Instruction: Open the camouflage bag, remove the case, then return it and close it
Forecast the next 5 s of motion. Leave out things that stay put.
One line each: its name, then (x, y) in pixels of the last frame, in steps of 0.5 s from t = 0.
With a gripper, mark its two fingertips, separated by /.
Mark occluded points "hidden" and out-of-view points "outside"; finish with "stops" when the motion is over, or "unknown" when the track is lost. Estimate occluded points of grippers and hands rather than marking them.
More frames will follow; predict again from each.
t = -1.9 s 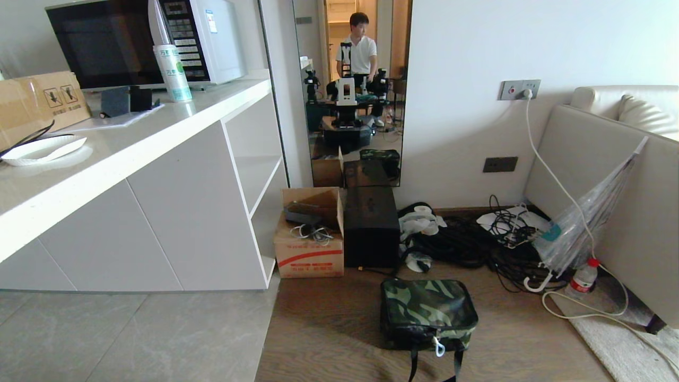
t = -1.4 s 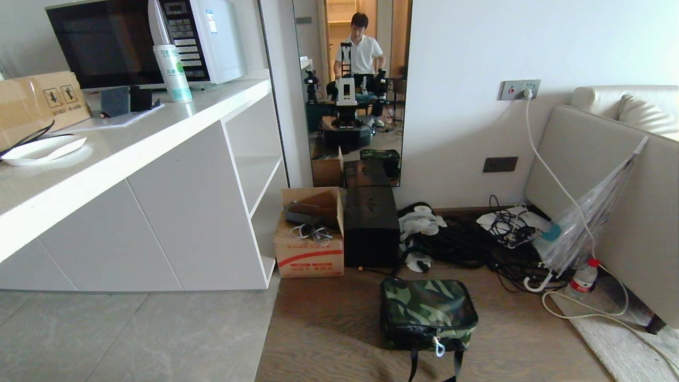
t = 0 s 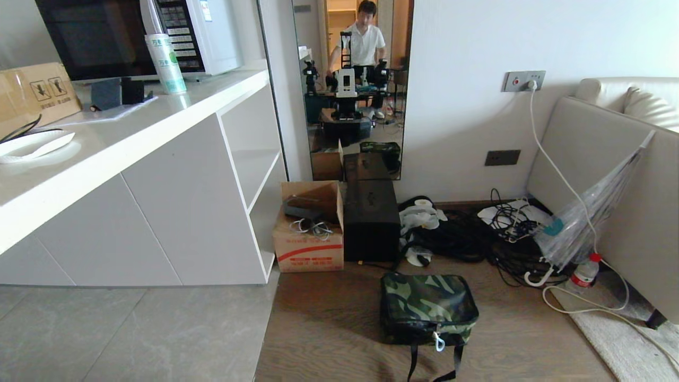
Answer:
camouflage bag: (428, 309) (429, 293) (431, 277) (434, 261) (437, 245) (443, 230) (448, 215) (455, 200) (461, 190) stops

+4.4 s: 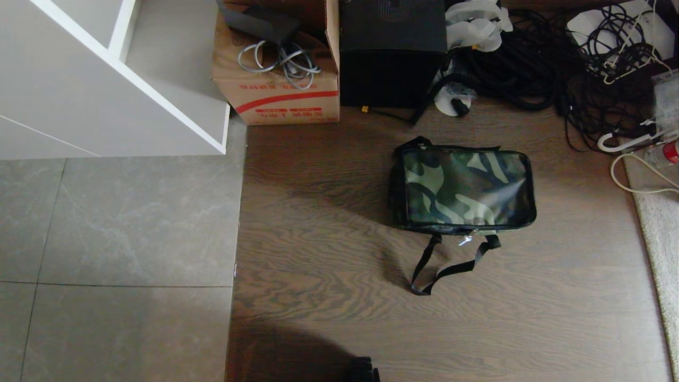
robot's right gripper: outside outside outside outside (527, 265)/(528, 265) (476, 260)/(492, 257) (464, 259)/(489, 251) (455, 250)/(483, 243) (451, 243)/(481, 236) (446, 245)/(477, 239) (448, 238)/(471, 232)

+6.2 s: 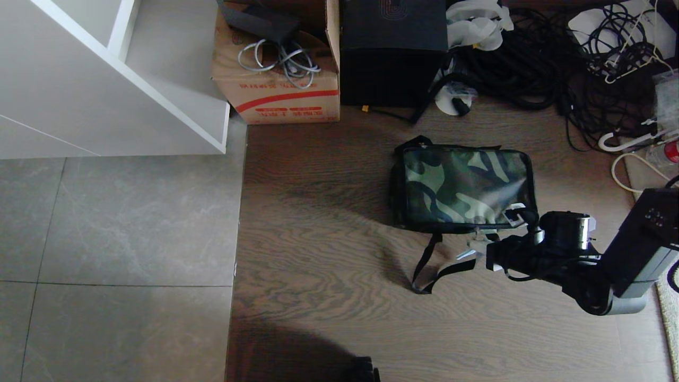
robot's right gripper: (470, 244)/(471, 243) (486, 241)/(488, 240) (497, 242)/(498, 241) (512, 251)/(513, 250) (518, 250)/(519, 249) (521, 246)/(523, 246) (528, 243)/(529, 242) (534, 241)/(536, 241) (539, 241)/(540, 241) (542, 239)/(544, 238) (544, 234)/(546, 233)

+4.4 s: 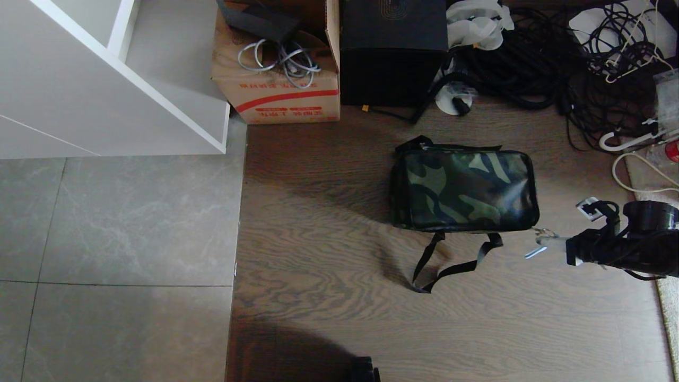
robot's right gripper: (542, 240)/(543, 239) (544, 236)/(545, 235) (546, 230)/(547, 230) (546, 222)/(548, 222) (541, 231)/(553, 228) (547, 254)/(566, 245) (546, 256)/(569, 238) (527, 244)/(551, 224) (513, 236)/(537, 217) (522, 248)/(544, 234) (546, 235)/(572, 250)

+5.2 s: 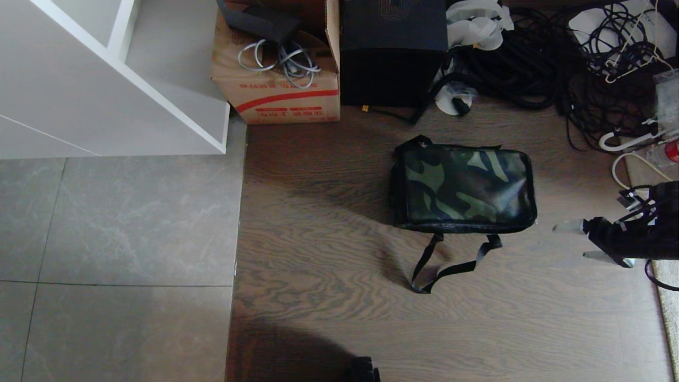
robot's right gripper: (556, 229)/(588, 252) (554, 220)/(590, 254) (541, 204)/(568, 240) (534, 199)/(554, 237) (530, 200)/(545, 240) (533, 193)/(547, 234) (567, 173)/(579, 211) (567, 236)/(596, 245) (550, 260)/(571, 237) (526, 254)/(543, 231) (526, 241)/(543, 223)

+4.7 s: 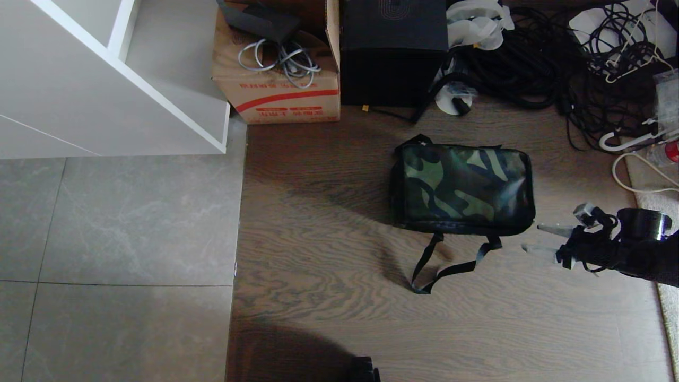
robot's right gripper: (525, 248)/(542, 227) (525, 238)/(542, 222) (516, 229)/(533, 210) (520, 228)/(525, 222) (526, 225)/(526, 225) (534, 223)/(535, 223) (542, 208)/(542, 208) (543, 196)/(543, 196) (540, 188)/(540, 188) (540, 187)/(544, 184) (550, 208)/(562, 197)

